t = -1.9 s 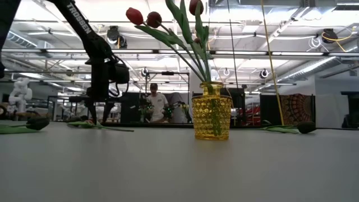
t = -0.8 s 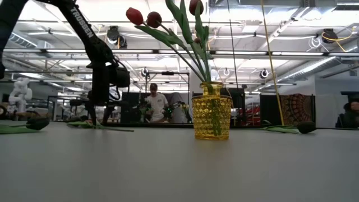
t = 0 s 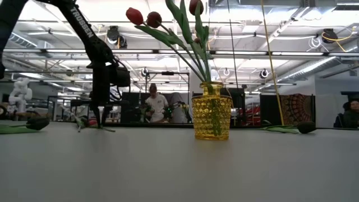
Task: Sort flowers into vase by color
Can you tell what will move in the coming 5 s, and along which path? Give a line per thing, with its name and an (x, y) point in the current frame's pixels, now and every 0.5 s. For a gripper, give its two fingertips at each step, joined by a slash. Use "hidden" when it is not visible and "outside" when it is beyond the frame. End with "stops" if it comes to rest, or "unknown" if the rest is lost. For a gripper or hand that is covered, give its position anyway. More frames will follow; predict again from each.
red tulip with green stem: (99, 126) (103, 112) (115, 71) hidden hidden hidden hidden hidden hidden hidden hidden
robot's left gripper: (101, 128)/(101, 128) (104, 119)/(105, 119) (121, 79)/(121, 79) (138, 26)/(138, 26) outside outside outside outside outside outside outside

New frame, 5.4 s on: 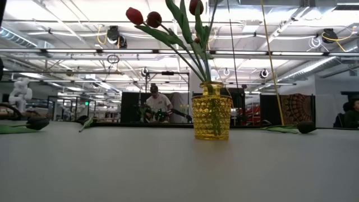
red tulip with green stem: (215, 3) (217, 1) (215, 1) (216, 1) (229, 2) (239, 2) (226, 4) (221, 7) (216, 6) (214, 8) (215, 12)

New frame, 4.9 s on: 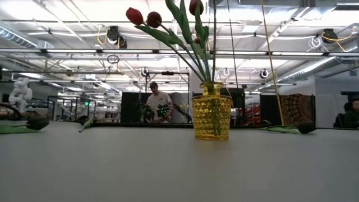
red tulip with green stem: (215, 10) (216, 20) (213, 30) (211, 41) (209, 45) (199, 50) (196, 53) stops
robot's left gripper: outside outside outside outside outside outside outside (106, 5)/(109, 2) (86, 7)/(89, 3) (82, 46)/(87, 42) (83, 58)/(87, 51)
robot's right gripper: outside outside (206, 6)/(206, 6) (206, 8)/(206, 8) outside/(204, 6) outside outside outside outside/(297, 5) (293, 19)/(291, 34) (285, 45)/(281, 58)

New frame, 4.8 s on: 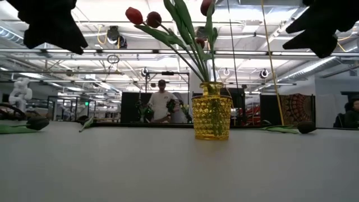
robot's left gripper: (82, 53)/(86, 46) (93, 67)/(97, 60) (113, 83)/(116, 79) (137, 83)/(142, 78) (145, 84)/(151, 80) (145, 87)/(150, 82) (146, 86)/(151, 81) (146, 87)/(151, 81) (146, 87)/(151, 81) (146, 87)/(151, 82) (155, 77)/(158, 70)
robot's right gripper: (287, 33)/(284, 47) (272, 46)/(269, 59) (256, 68)/(255, 78) (239, 79)/(241, 87) (231, 83)/(233, 91) (226, 78)/(227, 87) (223, 80)/(223, 89) (219, 73)/(219, 84) (213, 82)/(214, 90) stops

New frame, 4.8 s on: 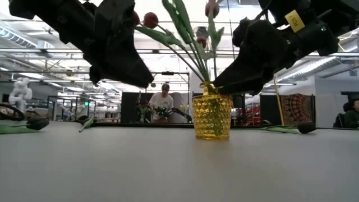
red tulip with green stem: (195, 53) (197, 53) (197, 53) (196, 53) (196, 53) (202, 49) stops
robot's left gripper: (147, 86)/(152, 80) (161, 79)/(165, 73) (172, 94)/(177, 89) (178, 97)/(183, 92) (180, 94)/(185, 89) (178, 97)/(183, 92) (178, 97)/(183, 92) (178, 97)/(183, 92) (158, 115)/(162, 111) (94, 93)/(94, 92) (63, 84)/(64, 84)
robot's right gripper: (214, 84)/(215, 93) (217, 88)/(217, 97) (217, 88)/(218, 97) (216, 86)/(217, 96) (216, 86)/(217, 96) (214, 86)/(216, 97) (209, 78)/(212, 92) stops

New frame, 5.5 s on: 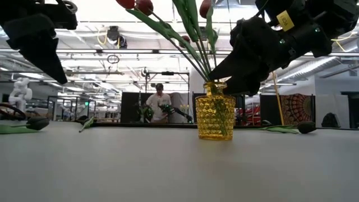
red tulip with green stem: (201, 49) (201, 50) (201, 50) (196, 52) (188, 56) (186, 57) (186, 55) (186, 54) (187, 56) (164, 54) (155, 61)
yellow glass vase with red tulips: (215, 112) (215, 112) (215, 112) (216, 111) (218, 110) (217, 109) (213, 105) (209, 101) (204, 99) (180, 95) (169, 99)
robot's right gripper: (209, 78)/(212, 93) (210, 83)/(212, 97) (210, 84)/(212, 96) (209, 84)/(210, 91) (210, 86)/(211, 93) (209, 86)/(211, 93) (205, 86)/(210, 91) (201, 81)/(207, 85) (200, 80)/(206, 84) (172, 77)/(179, 81) (164, 86)/(171, 90)

